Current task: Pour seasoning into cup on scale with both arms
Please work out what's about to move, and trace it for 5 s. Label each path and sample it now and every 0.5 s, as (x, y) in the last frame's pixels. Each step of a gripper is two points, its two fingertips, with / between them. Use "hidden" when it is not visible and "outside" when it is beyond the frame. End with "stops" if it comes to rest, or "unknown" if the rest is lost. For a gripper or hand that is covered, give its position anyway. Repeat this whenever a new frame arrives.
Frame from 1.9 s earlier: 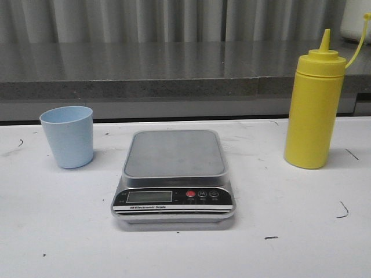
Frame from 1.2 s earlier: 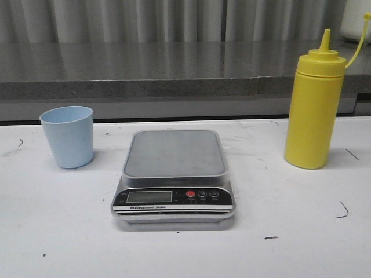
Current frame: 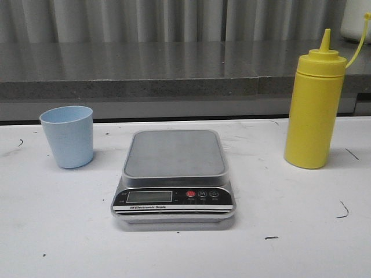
light blue cup: (68, 137) (68, 137) (68, 137) (68, 137) (68, 137) (68, 137) (71, 136) (73, 92) (133, 76) (168, 110) (174, 120)
robot's left gripper: outside outside outside outside/(18, 67) (25, 106)/(55, 113) (39, 125)/(68, 131) (55, 130)/(62, 131) (57, 88)/(58, 88) (114, 60)/(115, 60) (160, 102)/(162, 103) (153, 109)/(171, 113)

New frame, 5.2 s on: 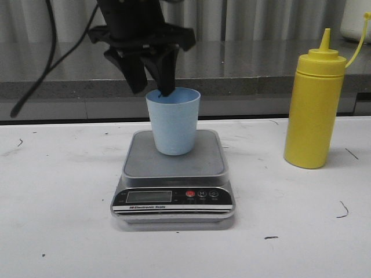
robot's left gripper: (146, 87)/(167, 91) (54, 25)/(80, 26) outside stops
robot's right gripper: outside outside outside outside outside outside (357, 101)/outside (302, 124)/(344, 118) (292, 119)/(333, 116) (278, 115)/(316, 114) (276, 114)/(307, 113)

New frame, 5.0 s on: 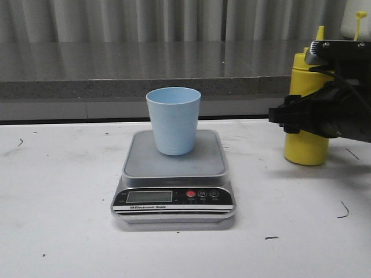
yellow squeeze bottle: (311, 104) (314, 80) (317, 29) (303, 27) (280, 60) (282, 55) (280, 48) (288, 48) (311, 49) (344, 59) (321, 70)
robot's right gripper: (276, 114)/(307, 113) (277, 96)/(309, 95) (283, 38)/(310, 20) (271, 53)/(277, 22) (274, 83)/(268, 53) (281, 73)/(269, 43) (279, 65)/(265, 35) (269, 67)/(266, 34) (274, 75)/(294, 46) (319, 77)/(350, 63) (282, 81)/(313, 72)

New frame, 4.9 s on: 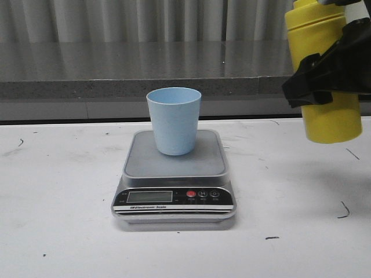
yellow squeeze bottle: (323, 68) (312, 80) (297, 91) (294, 104) (299, 105) stops
robot's right gripper: (284, 87)/(314, 78) (273, 96)/(302, 89) (261, 104)/(288, 99) (261, 116)/(288, 110) (262, 125)/(294, 120) (287, 132)/(324, 130) outside outside outside stops

